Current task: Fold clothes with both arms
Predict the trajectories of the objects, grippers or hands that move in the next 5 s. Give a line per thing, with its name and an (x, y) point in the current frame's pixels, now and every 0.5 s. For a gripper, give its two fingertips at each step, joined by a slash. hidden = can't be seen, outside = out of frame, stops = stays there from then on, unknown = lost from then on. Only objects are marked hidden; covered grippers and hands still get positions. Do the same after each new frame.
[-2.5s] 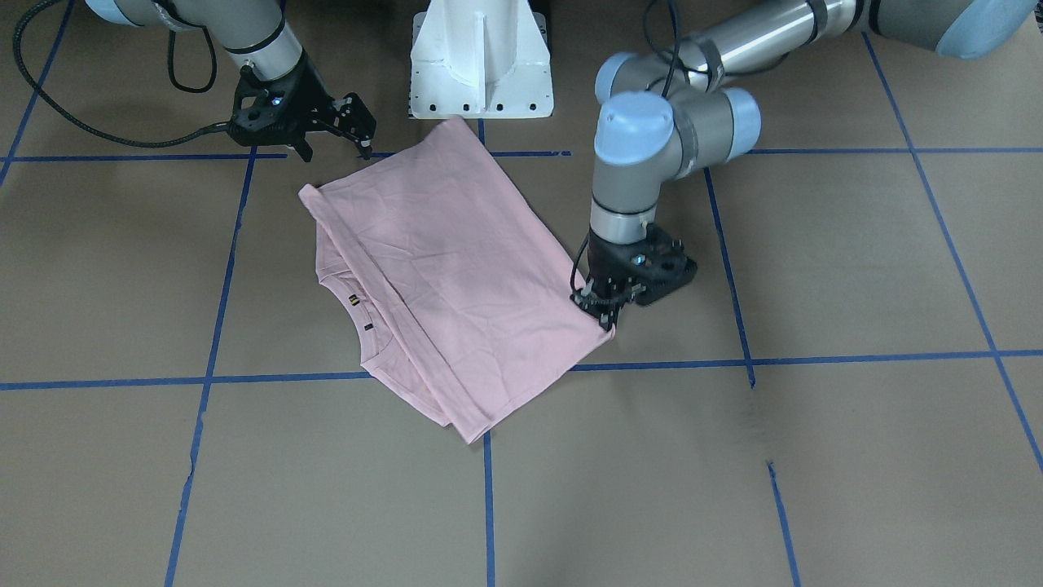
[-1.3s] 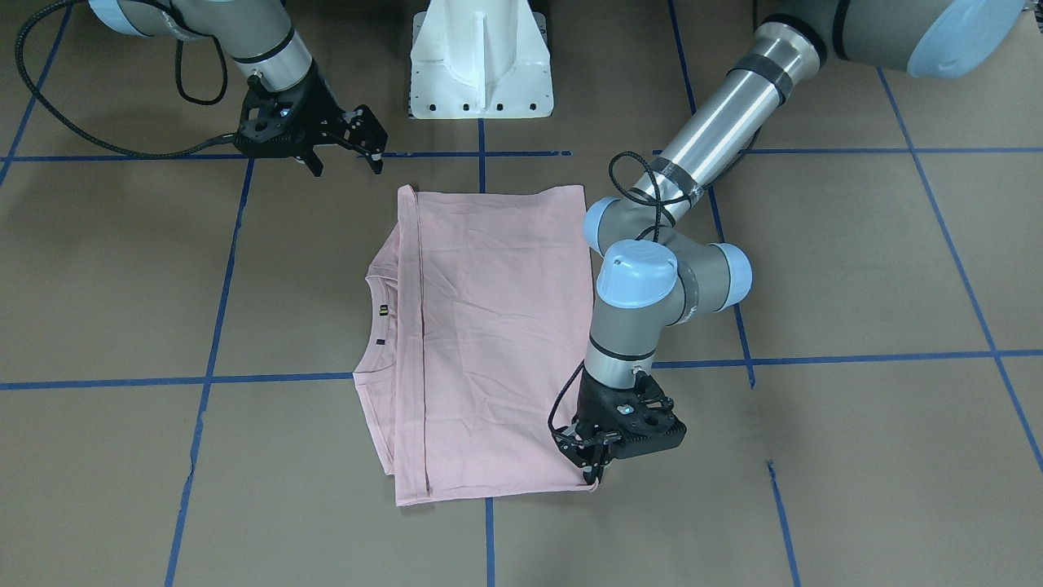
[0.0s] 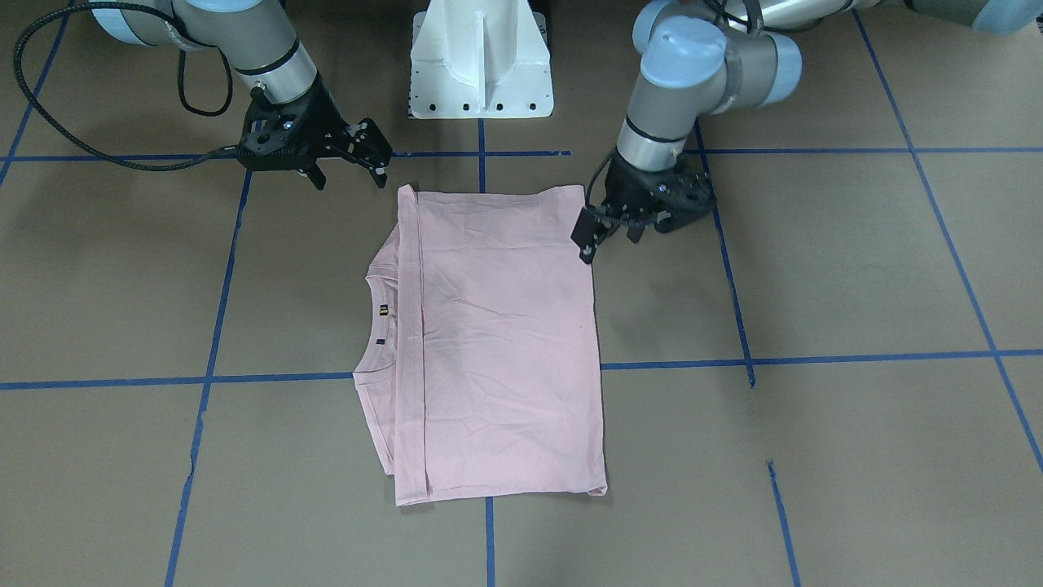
robot's left gripper: (630, 246)/(585, 265) (593, 184)/(558, 207) (588, 174)/(555, 197) (591, 177)/(560, 201) (586, 186)/(566, 201) (573, 189)/(566, 194) stops
robot's right gripper: (385, 187)/(328, 190) (381, 190)/(324, 193) (380, 191)/(323, 193) (380, 192)/(323, 194) (379, 191)/(322, 194) (378, 192)/(321, 194) (380, 194)/(323, 195) (403, 204)/(352, 194) (437, 227)/(391, 210) stops

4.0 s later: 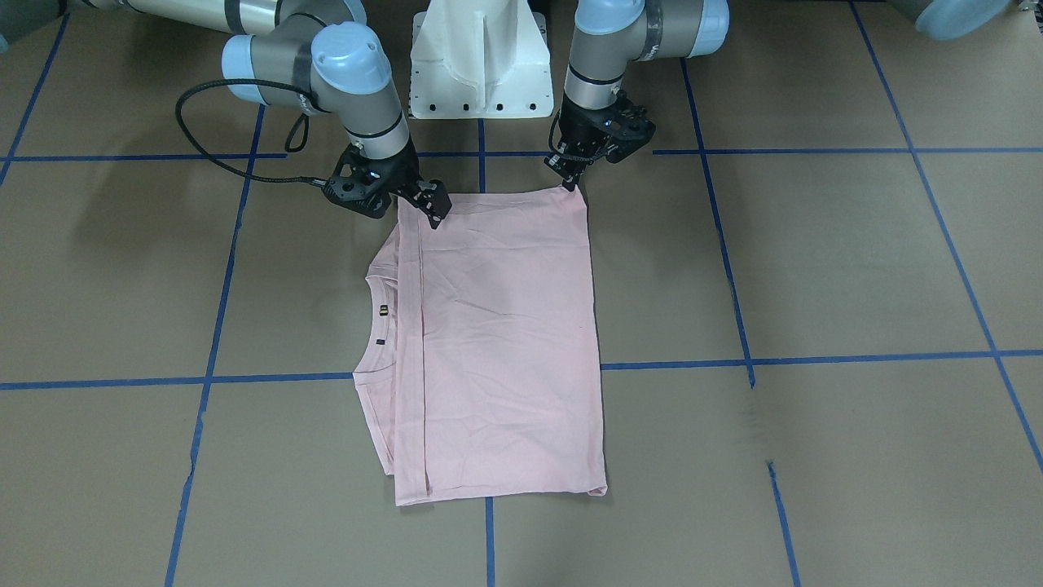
pink T-shirt: (487, 344) (487, 344) (487, 344) (487, 343) (487, 337) (487, 331) (485, 313) (482, 294) (480, 294) (478, 315) (476, 330)
robot's left gripper: (569, 190)/(568, 190) (568, 190)/(568, 190) (568, 190)/(568, 191) (569, 191)/(568, 191) (569, 191)/(568, 192) (569, 169)/(569, 170) (559, 133)/(559, 133) (552, 121)/(552, 121) (561, 162)/(561, 162) (564, 203)/(563, 203) (568, 298)/(568, 298)
robot's right gripper: (438, 228)/(391, 211) (438, 232)/(392, 215) (435, 231)/(391, 214) (422, 227)/(409, 222) (421, 224)/(419, 223) (418, 213)/(415, 213) (416, 167)/(413, 167) (418, 162)/(415, 162) (403, 202)/(401, 201) (405, 249)/(403, 249) (407, 335)/(405, 334)

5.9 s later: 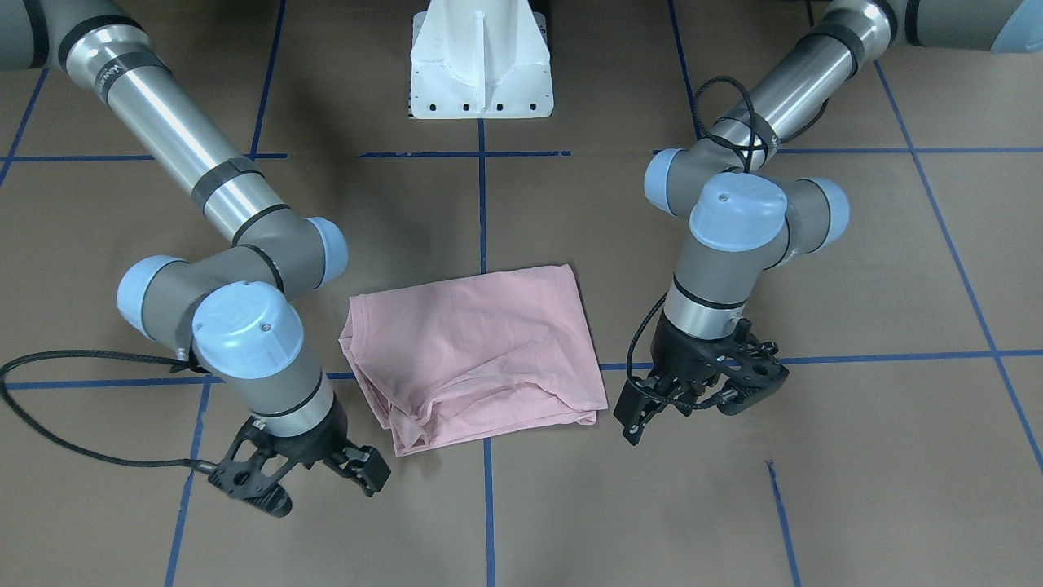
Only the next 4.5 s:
robot's left gripper: (680, 416)/(631, 440) (770, 414)/(716, 432) (985, 373)/(917, 376) outside outside outside outside outside outside outside
robot's right gripper: (375, 497)/(317, 473) (222, 536)/(147, 518) outside outside outside outside outside stops

